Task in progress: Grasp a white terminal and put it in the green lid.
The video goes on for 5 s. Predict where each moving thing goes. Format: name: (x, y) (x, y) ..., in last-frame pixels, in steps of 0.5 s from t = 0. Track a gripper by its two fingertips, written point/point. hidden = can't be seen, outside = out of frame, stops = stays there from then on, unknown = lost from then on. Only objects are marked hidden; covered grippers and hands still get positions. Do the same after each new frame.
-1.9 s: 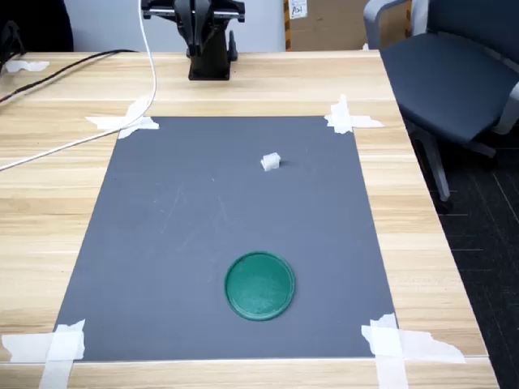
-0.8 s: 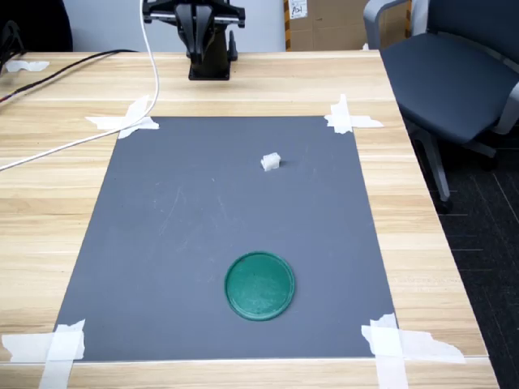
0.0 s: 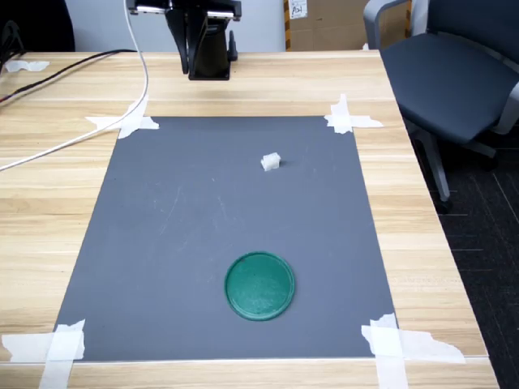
gripper: (188, 73)/(188, 73) (196, 78)/(196, 78) (240, 72)/(223, 81) (242, 78)/(207, 100) (253, 99)/(231, 127) (271, 120)/(258, 152) (265, 138)/(256, 171) (264, 140)/(265, 172) (272, 142)/(271, 174) (268, 149)/(269, 180) (270, 163)/(270, 169)

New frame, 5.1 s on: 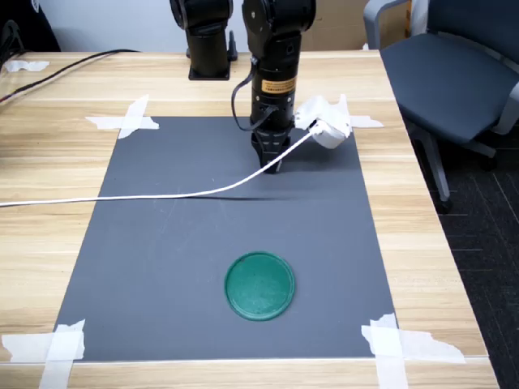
white terminal block: (272, 164) (264, 170) (241, 191) (237, 236) (253, 258) hidden hidden (257, 263) stops
gripper: (271, 163)/(271, 168) (263, 170)/(261, 174) (236, 188)/(231, 193) (234, 241)/(227, 246) (251, 255)/(244, 260) (257, 259)/(250, 266) (274, 248)/(244, 277) (275, 210)/(232, 236) (239, 106)/(228, 108) (211, 18)/(211, 18) (199, 33)/(199, 33)

